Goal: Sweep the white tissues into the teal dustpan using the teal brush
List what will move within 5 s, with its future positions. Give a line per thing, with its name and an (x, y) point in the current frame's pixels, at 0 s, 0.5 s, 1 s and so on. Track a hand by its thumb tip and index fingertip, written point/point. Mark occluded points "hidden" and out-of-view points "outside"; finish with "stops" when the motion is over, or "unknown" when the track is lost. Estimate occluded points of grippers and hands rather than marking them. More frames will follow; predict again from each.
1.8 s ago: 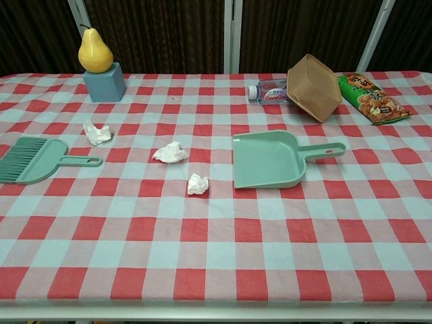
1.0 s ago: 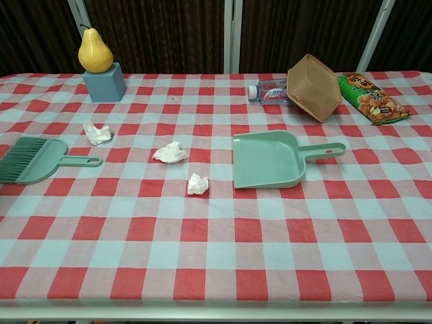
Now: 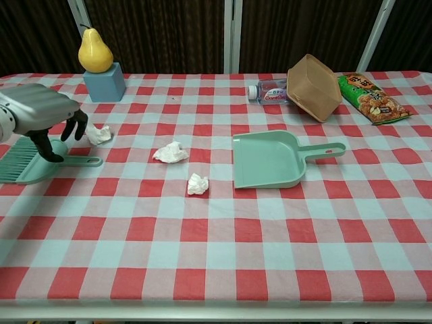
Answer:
teal brush: (39, 160) (41, 162) (40, 159) (29, 135) (19, 125) (14, 126) (14, 125) (11, 119) (48, 117) (100, 122) (131, 124)
teal dustpan: (275, 159) (275, 159) (275, 159) (275, 159) (275, 159) (275, 159) (274, 159) (270, 150) (266, 139) (263, 142) (248, 150)
crumpled white tissue: (97, 134) (97, 134) (97, 134) (97, 134) (97, 134) (97, 134) (97, 134) (97, 134) (98, 134) (109, 133) (119, 134)
left robot hand: (63, 160)/(78, 138) (71, 163)/(82, 146) (76, 160)/(84, 147) (63, 133)/(64, 119) (50, 123)/(48, 108) (46, 124)/(44, 109) (45, 123)/(43, 109) (43, 115)/(41, 102) (75, 108)/(73, 96) (124, 112)/(124, 100) (155, 113)/(155, 102)
right robot hand: outside outside outside (409, 138)/(377, 101) (369, 151)/(345, 121) (333, 158)/(317, 139) (320, 158)/(308, 143) (314, 149)/(304, 134) (312, 137)/(302, 123) (308, 139)/(298, 126) (292, 146)/(282, 133)

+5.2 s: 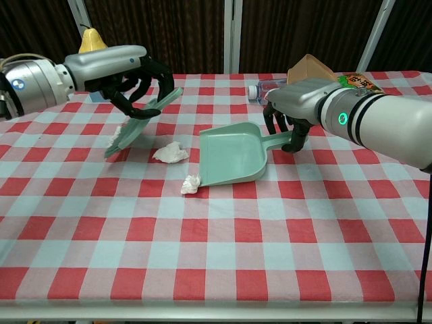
teal brush: (137, 124) (97, 122) (113, 128) (145, 136) (171, 140) (150, 125) (142, 132) (164, 133) (185, 125) (185, 114) (150, 102)
teal dustpan: (239, 153) (235, 159) (239, 165) (219, 165) (209, 163) (210, 160) (209, 158) (202, 156) (192, 157) (191, 157) (197, 158)
crumpled white tissue: (121, 134) (97, 134) (110, 136) (142, 148) (169, 157) (178, 159) (181, 157) (180, 155) (183, 155) stops
crumpled white tissue: (171, 153) (171, 153) (171, 153) (171, 153) (192, 158) (206, 157) (209, 156) (206, 155) (205, 155) (204, 156) (209, 157)
crumpled white tissue: (191, 185) (185, 187) (185, 187) (178, 185) (171, 181) (169, 179) (168, 177) (170, 174) (183, 174) (178, 173) (186, 173)
left robot hand: (160, 112)/(161, 101) (120, 109)/(119, 99) (137, 115)/(136, 106) (167, 117)/(167, 109) (193, 119)/(192, 111) (168, 100)/(166, 94) (160, 108)/(156, 101) (182, 108)/(178, 102) (202, 99)/(197, 94) (203, 89)/(197, 83) (169, 78)/(164, 71)
right robot hand: (282, 148)/(273, 135) (279, 153)/(269, 140) (284, 159)/(273, 144) (263, 159)/(254, 145) (254, 159)/(245, 144) (254, 157)/(246, 143) (254, 156)/(246, 142) (246, 155)/(239, 141) (236, 156)/(229, 141) (234, 158)/(228, 143) (241, 160)/(234, 144)

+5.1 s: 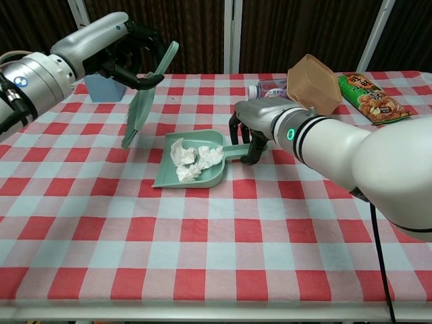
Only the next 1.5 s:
teal brush: (145, 100) (91, 112) (97, 139) (98, 141)
left robot hand: (163, 77)/(159, 70) (117, 98)/(113, 87) (103, 126)/(119, 106) (11, 109)/(8, 80)
right robot hand: (242, 160)/(235, 144) (268, 148)/(244, 99) (353, 126)/(317, 62) outside

